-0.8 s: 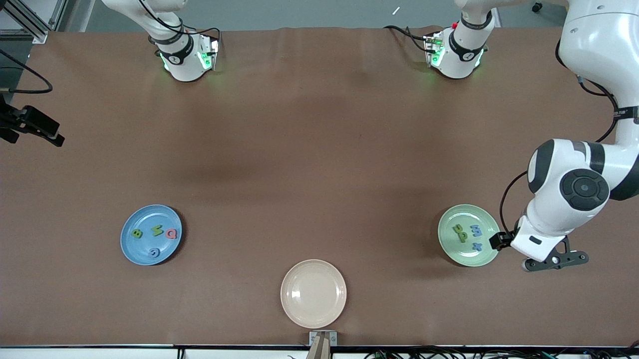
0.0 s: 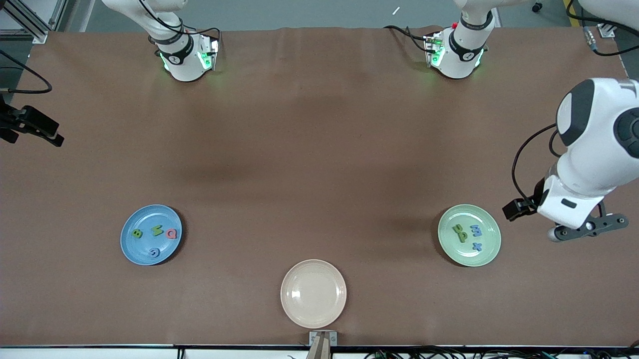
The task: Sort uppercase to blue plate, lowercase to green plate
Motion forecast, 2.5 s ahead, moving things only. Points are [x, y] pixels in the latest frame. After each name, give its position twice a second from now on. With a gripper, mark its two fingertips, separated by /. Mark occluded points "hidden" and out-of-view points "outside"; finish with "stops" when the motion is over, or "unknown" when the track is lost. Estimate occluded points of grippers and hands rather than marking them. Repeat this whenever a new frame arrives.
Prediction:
robot's left gripper: [511, 217]/[548, 209] [519, 188]/[558, 179] [532, 138]/[576, 133] [517, 115]/[560, 111] [519, 119]/[560, 115] [526, 120]/[567, 116]

